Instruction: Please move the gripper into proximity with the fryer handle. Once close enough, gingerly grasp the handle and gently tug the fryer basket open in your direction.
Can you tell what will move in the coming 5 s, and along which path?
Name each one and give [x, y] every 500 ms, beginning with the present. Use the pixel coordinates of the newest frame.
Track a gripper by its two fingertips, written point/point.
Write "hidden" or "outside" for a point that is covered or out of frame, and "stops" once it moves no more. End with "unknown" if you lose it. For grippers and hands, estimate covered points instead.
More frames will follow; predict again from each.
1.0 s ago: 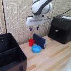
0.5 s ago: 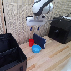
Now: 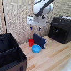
gripper: [39, 30]/[32, 29] [41, 31]/[35, 30] [43, 31]/[37, 31] [46, 31]/[41, 29] [49, 32]/[44, 30] [52, 32]/[48, 30] [56, 33]/[51, 31] [57, 33]/[52, 31] [58, 34]/[53, 32] [58, 34]/[54, 33] [57, 35]/[55, 34]

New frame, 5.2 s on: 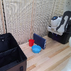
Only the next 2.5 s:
black air fryer basket: [59, 34] [57, 35] [55, 36] [55, 36] [54, 37] [54, 37]
gripper: [57, 35]/[55, 34] [55, 36]/[53, 35] [53, 37]/[50, 36] [52, 37]/[50, 36] [51, 39]/[49, 38] [49, 39]/[47, 38]

